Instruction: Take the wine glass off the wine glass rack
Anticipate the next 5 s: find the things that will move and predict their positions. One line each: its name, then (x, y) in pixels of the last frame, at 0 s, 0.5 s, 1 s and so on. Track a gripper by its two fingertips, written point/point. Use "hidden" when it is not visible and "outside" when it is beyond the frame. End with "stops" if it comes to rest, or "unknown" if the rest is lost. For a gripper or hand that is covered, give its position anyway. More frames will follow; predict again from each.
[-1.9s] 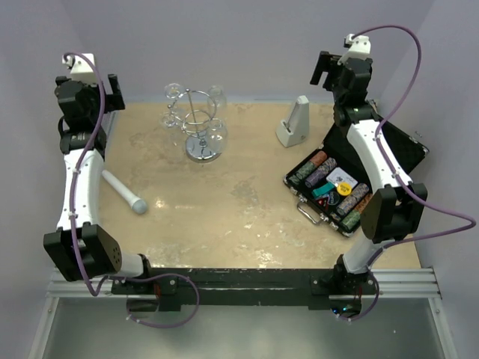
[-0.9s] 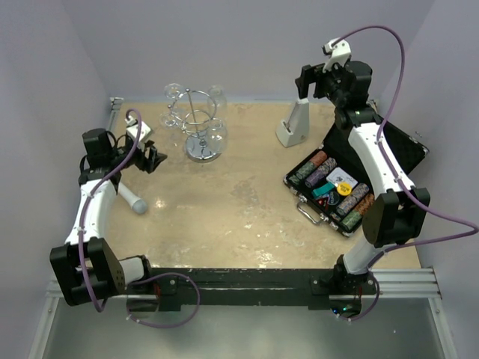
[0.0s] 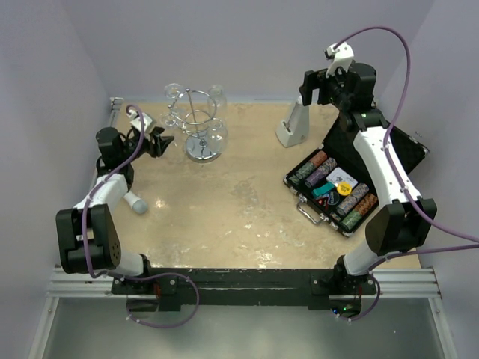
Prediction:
clear long-stemmed wine glass: (175, 132) (175, 132) (175, 132) (175, 132) (173, 132) (171, 131) (169, 130) (162, 131) (152, 133) (158, 162) (168, 189)
robot's left gripper: (165, 129)/(173, 136) (171, 128)/(179, 136) (176, 131)/(179, 135) (176, 131)/(178, 133) (174, 128)/(176, 130) (173, 127)/(175, 129) (167, 125)/(169, 127) (161, 127)/(163, 129) (151, 129)/(154, 130) (160, 148)/(161, 148) (166, 173)/(167, 173)
robot's right gripper: (301, 88)/(328, 81) (303, 95)/(329, 87) (306, 98)/(333, 90) (306, 99)/(333, 91) (304, 103)/(330, 95) (304, 101)/(329, 93) (303, 101)/(328, 94) (301, 102)/(327, 96) (295, 99)/(319, 90) (276, 106)/(297, 89) (251, 130)/(266, 104)

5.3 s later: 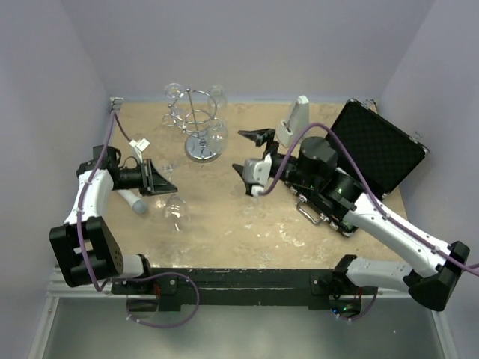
clear long-stemmed wine glass: (174, 200) (179, 206) (180, 210) (182, 215) (182, 215) (182, 215) (187, 213) (215, 195) (273, 139) (284, 133) (285, 132)
robot's left gripper: (176, 188)/(177, 188) (180, 193)/(181, 192) (183, 199)/(183, 197) (185, 202)/(184, 200) (184, 201)/(184, 199) (185, 201)/(184, 199) (185, 205)/(183, 191) (181, 203)/(183, 191) (172, 198)/(179, 190) (158, 181)/(170, 181) (151, 175)/(165, 177)
robot's right gripper: (233, 163)/(238, 132) (210, 215)/(194, 198) (198, 225)/(179, 213) (192, 228)/(172, 217) (188, 225)/(170, 214) (187, 226)/(170, 215) (191, 228)/(176, 214) (220, 199)/(218, 174) (270, 154)/(281, 132) (281, 135)/(294, 118) (280, 135)/(294, 120)

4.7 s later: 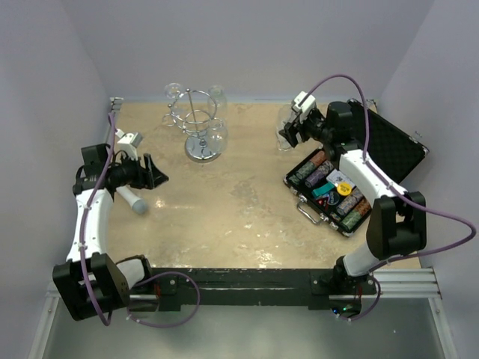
clear long-stemmed wine glass: (285, 128) (285, 134) (287, 142) (291, 144) (292, 144) (294, 145) stops
robot's left gripper: (154, 175)/(168, 177) (150, 173)/(164, 174) (150, 170)/(164, 170) (150, 170)/(163, 170) (150, 171)/(164, 170) (158, 169)/(172, 173) (167, 167)/(182, 178) (167, 163)/(181, 175) (150, 159)/(173, 171) (148, 163)/(172, 172) (148, 164)/(171, 172)
robot's right gripper: (281, 131)/(295, 115) (280, 136)/(294, 121) (283, 142)/(297, 128) (286, 143)/(301, 129) (288, 143)/(302, 130) (289, 144)/(307, 128) (295, 133)/(316, 113) (247, 140)/(260, 117) (221, 155)/(230, 132) (214, 150)/(223, 129) (212, 150)/(222, 131)

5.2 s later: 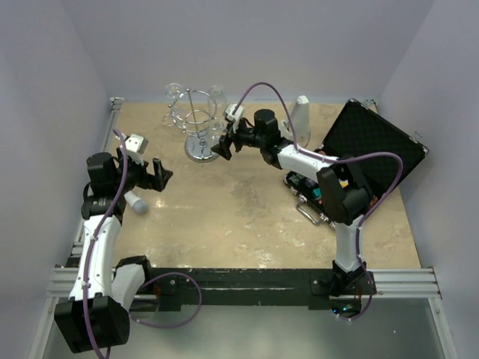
clear short-stemmed goblet: (216, 135) (217, 135) (218, 136) (222, 138) (222, 137) (222, 136) (225, 133) (236, 116) (242, 118) (246, 118) (246, 120)
robot's left gripper: (148, 164)/(171, 172) (149, 163)/(171, 172) (149, 162)/(172, 171) (150, 160)/(172, 170) (150, 159)/(172, 169) (151, 161)/(173, 170) (152, 162)/(173, 173) (157, 157)/(175, 177) (208, 125)/(219, 154) (231, 131)/(237, 152) (234, 123)/(241, 137)
robot's right gripper: (211, 149)/(221, 130) (211, 146)/(220, 128) (214, 144)/(223, 130) (218, 147)/(227, 132) (218, 147)/(227, 132) (218, 145)/(227, 130) (219, 146)/(228, 131) (232, 127)/(243, 111) (237, 129)/(243, 118) (242, 126)/(245, 117) (242, 129)/(244, 120)

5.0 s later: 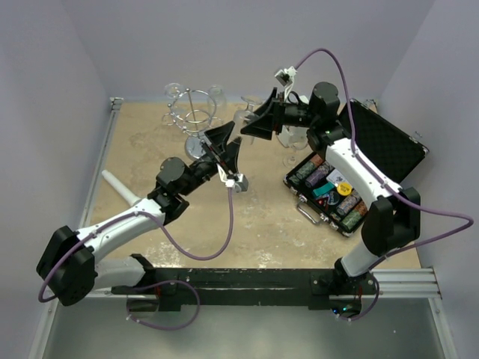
clear short-stemmed goblet: (246, 120) (248, 119) (251, 119) (263, 116) (264, 113) (265, 107) (266, 101) (266, 142) (267, 155) (266, 160) (267, 163)
robot's left gripper: (234, 123)/(241, 137) (234, 125)/(234, 126) (238, 122)/(238, 122) (247, 116)/(247, 117) (247, 114)/(248, 115) (240, 101)/(241, 102) (249, 95)/(249, 96) (266, 141)/(266, 142) (267, 150)/(267, 150) (266, 154)/(266, 154) (268, 158)/(268, 159)
robot's right gripper: (242, 129)/(244, 120) (243, 131)/(244, 125) (243, 130)/(245, 121) (254, 127)/(259, 117) (258, 136)/(256, 126) (261, 142)/(259, 133) (300, 97)/(321, 85) (313, 96)/(339, 87) (313, 102)/(339, 94) (317, 102)/(344, 95) (319, 105)/(345, 99)

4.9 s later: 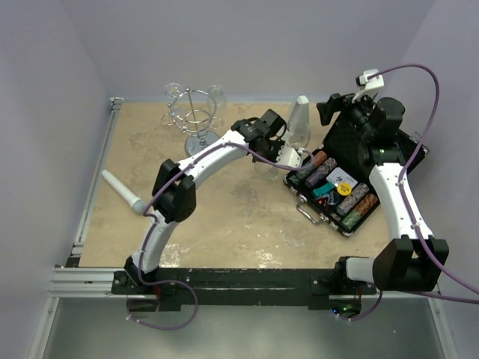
robot's left gripper: (268, 158)/(268, 159) (271, 154)/(269, 160) (274, 152)/(272, 158) (277, 152)/(275, 158) (280, 147)/(275, 160) (280, 132)/(275, 151) (208, 84)/(225, 108) (121, 102)/(144, 105) (148, 120)/(162, 122) (163, 123)/(168, 121) (166, 115)/(166, 115)
robot's right gripper: (319, 104)/(345, 98) (319, 106)/(346, 101) (320, 107)/(346, 102) (321, 109)/(346, 105) (321, 109)/(347, 105) (320, 109)/(345, 105) (312, 109)/(335, 100) (244, 110)/(258, 90) (228, 117)/(240, 100) (224, 109)/(236, 93) (222, 111)/(234, 94)

